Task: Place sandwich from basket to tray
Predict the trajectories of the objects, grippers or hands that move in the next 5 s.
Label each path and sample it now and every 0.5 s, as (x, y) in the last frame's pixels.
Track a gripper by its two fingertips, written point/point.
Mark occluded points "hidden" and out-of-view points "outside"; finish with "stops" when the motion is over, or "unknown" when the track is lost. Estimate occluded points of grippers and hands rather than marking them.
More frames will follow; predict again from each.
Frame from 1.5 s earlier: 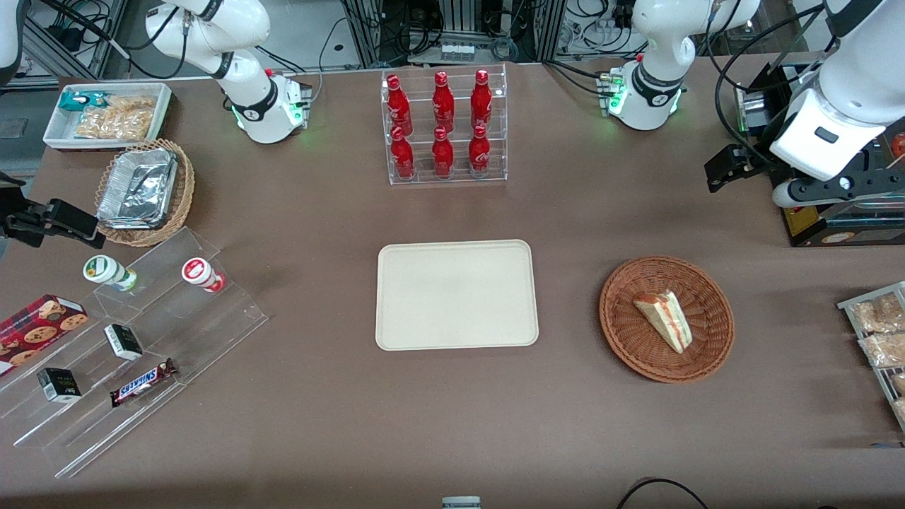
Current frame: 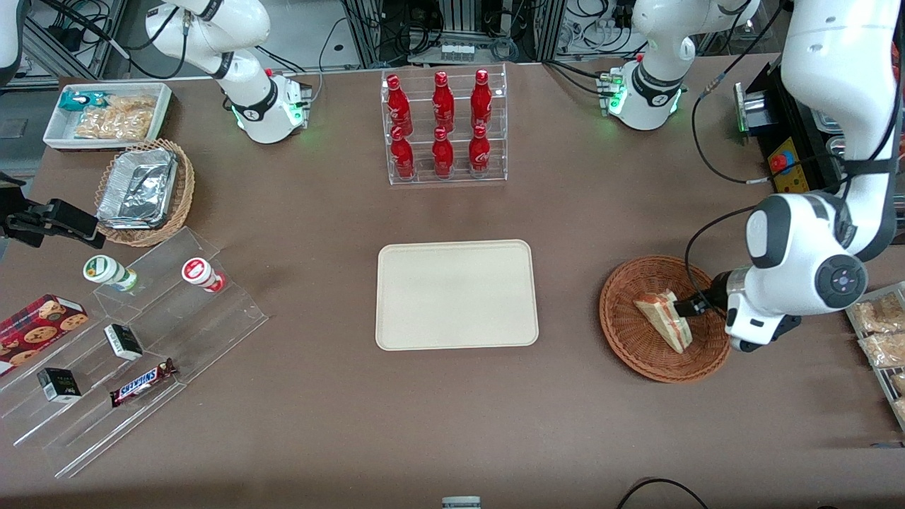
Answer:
triangular sandwich: (665, 320) (665, 320) (665, 320) (665, 320) (645, 303) hidden hidden hidden hidden hidden hidden
right gripper: (682, 312)/(677, 303) (675, 327)/(670, 315) (669, 341)/(662, 328) (658, 336)/(666, 318) (642, 314)/(655, 300) (539, 287)/(554, 284) (511, 292)/(527, 290) (483, 297)/(501, 296) (455, 303)/(474, 303) (555, 270)/(565, 264) (654, 237)/(657, 225)

